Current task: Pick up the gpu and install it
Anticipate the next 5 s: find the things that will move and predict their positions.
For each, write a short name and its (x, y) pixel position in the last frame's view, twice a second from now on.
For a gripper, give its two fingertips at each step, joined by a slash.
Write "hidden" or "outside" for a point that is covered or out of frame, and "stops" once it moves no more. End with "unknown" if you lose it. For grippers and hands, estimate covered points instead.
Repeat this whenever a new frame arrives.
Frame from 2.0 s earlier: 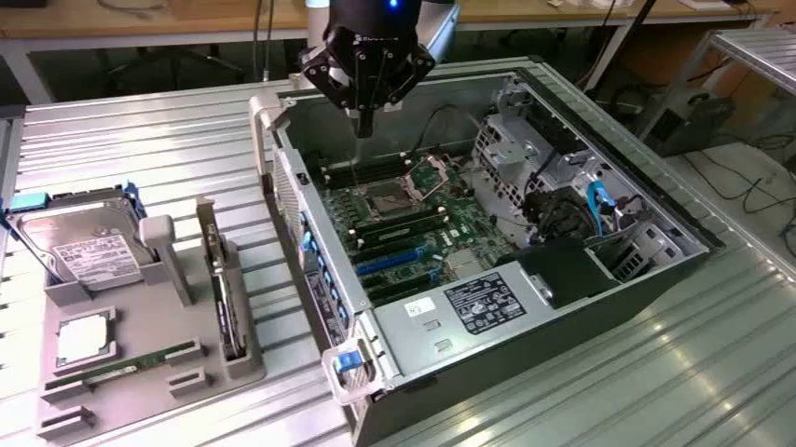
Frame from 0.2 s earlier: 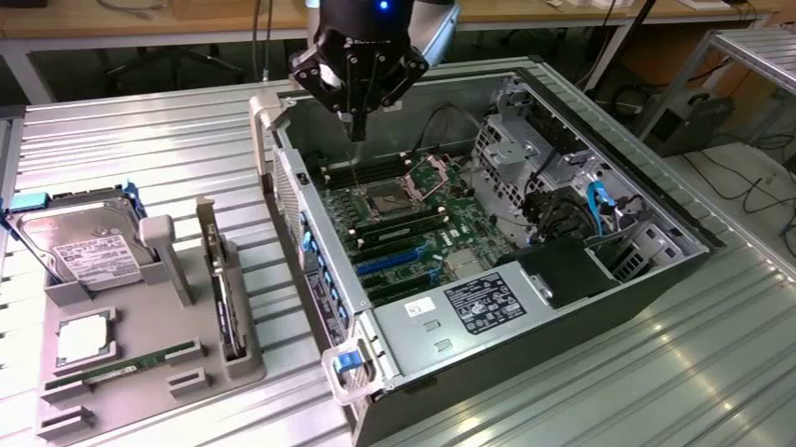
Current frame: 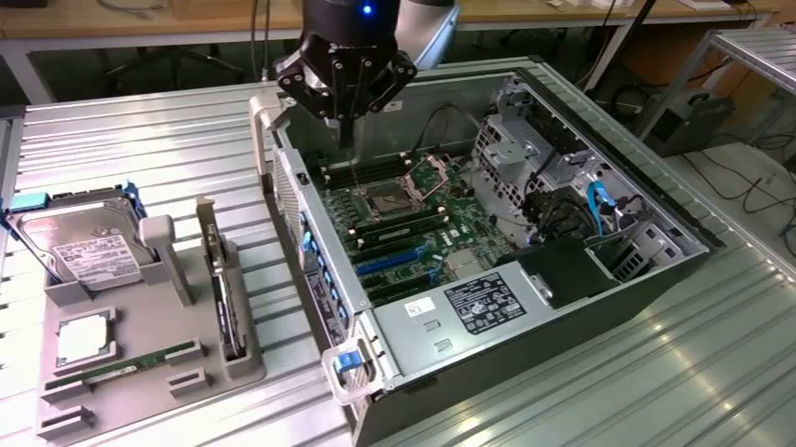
gripper: (347, 142)/(346, 142) (329, 151)/(329, 151) (311, 159)/(311, 159) (292, 168)/(291, 168) (269, 177)/(268, 177) (233, 192)/(232, 192) (209, 206)/(209, 207) (199, 217)/(198, 218) stops

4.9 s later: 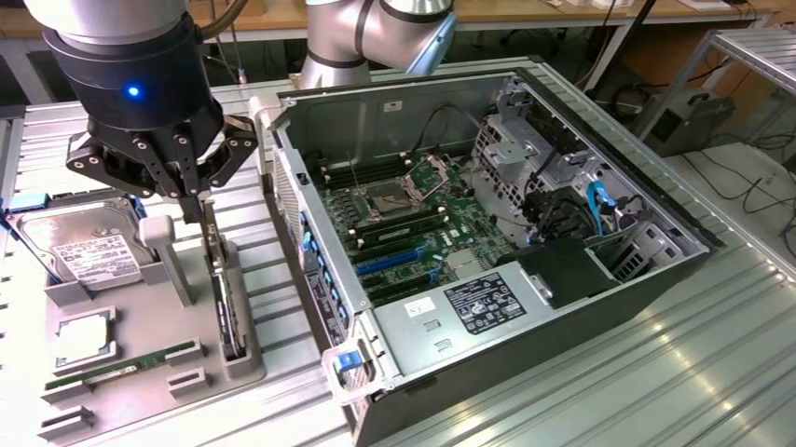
gripper: (199, 217)/(198, 218) (200, 217)/(198, 218) (214, 216)/(183, 222) (220, 221)/(182, 228) (221, 228)/(184, 235) (223, 235)/(187, 242) (224, 242)/(189, 249) (225, 242)/(189, 249) (225, 246)/(190, 254) stops

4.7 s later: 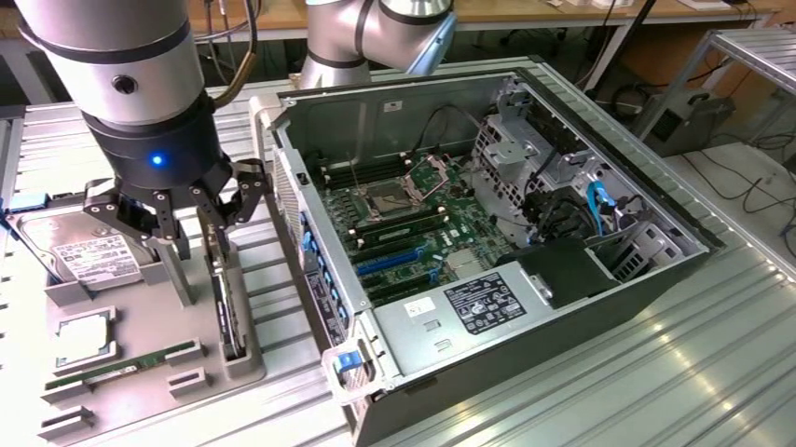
gripper: (226, 247)/(191, 254) (227, 253)/(192, 260) (228, 261)/(194, 268) (230, 269)/(197, 276) (233, 278)/(200, 286) (234, 284)/(202, 292) (236, 289)/(204, 296) (236, 291)/(205, 299) (236, 293)/(205, 300) (238, 294)/(207, 301) (231, 296)/(215, 300)

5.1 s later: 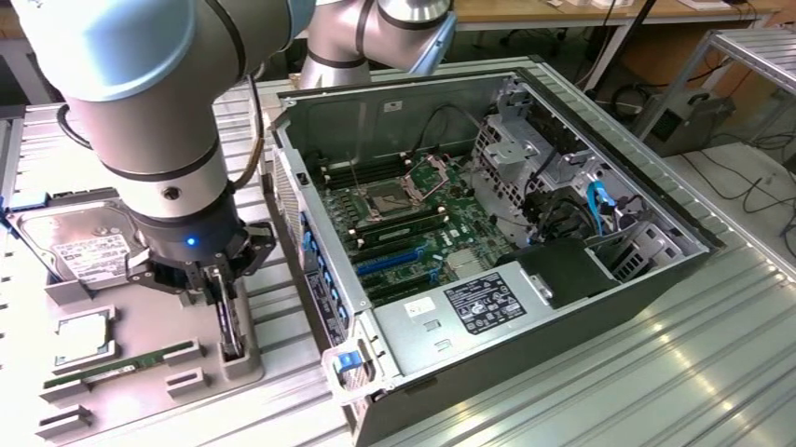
graphics card with black fan: (220, 292) (219, 282) (219, 273) (218, 263) (221, 247) (228, 232) (237, 216) (249, 199) (281, 185) (314, 171) (343, 164)
gripper: (231, 296)/(215, 300) (232, 285)/(215, 290) (229, 272)/(212, 276) (229, 258)/(211, 262) (232, 240)/(213, 244) (238, 225)/(219, 229) (246, 210)/(226, 214) (258, 191)/(237, 195) (279, 164)/(257, 167) (316, 150)/(294, 153) (355, 142)/(335, 145)

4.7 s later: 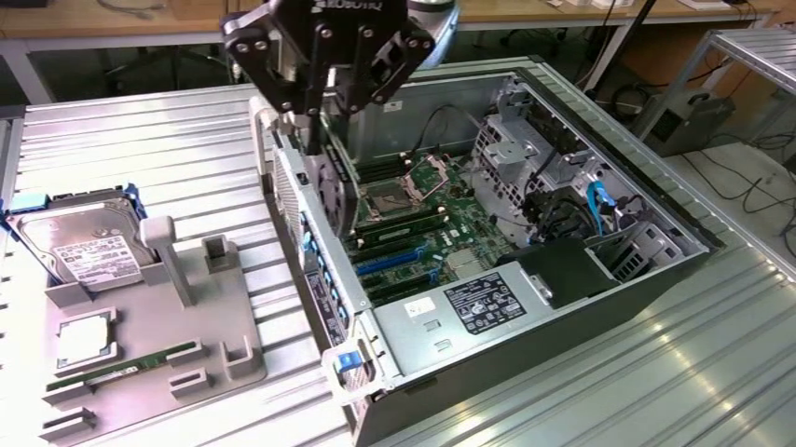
graphics card with black fan: (327, 165) (354, 163) (380, 160) (407, 157) (430, 155) (438, 155) (446, 155) stops
gripper: (334, 147)/(314, 149) (368, 140)/(349, 143) (396, 138)/(378, 140) (420, 140)/(403, 142) (442, 140)/(427, 142) (458, 143)/(444, 145) stops

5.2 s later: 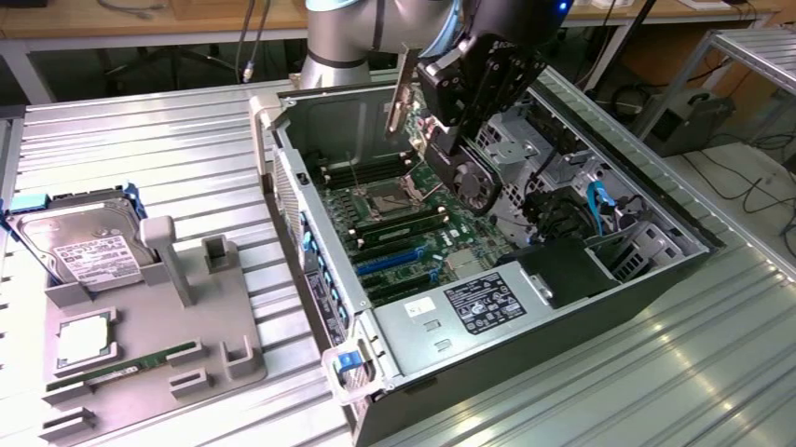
graphics card with black fan: (448, 155) (446, 155) (445, 154) (444, 154) (442, 155) (441, 156) (439, 158) (439, 159) (437, 162) stops
gripper: (460, 146)/(447, 150) (459, 146)/(448, 151) (459, 147)/(449, 153) (459, 147)/(451, 155) (458, 149)/(452, 157) (458, 150)/(453, 159) (457, 152)/(454, 162) (457, 154)/(455, 164) stops

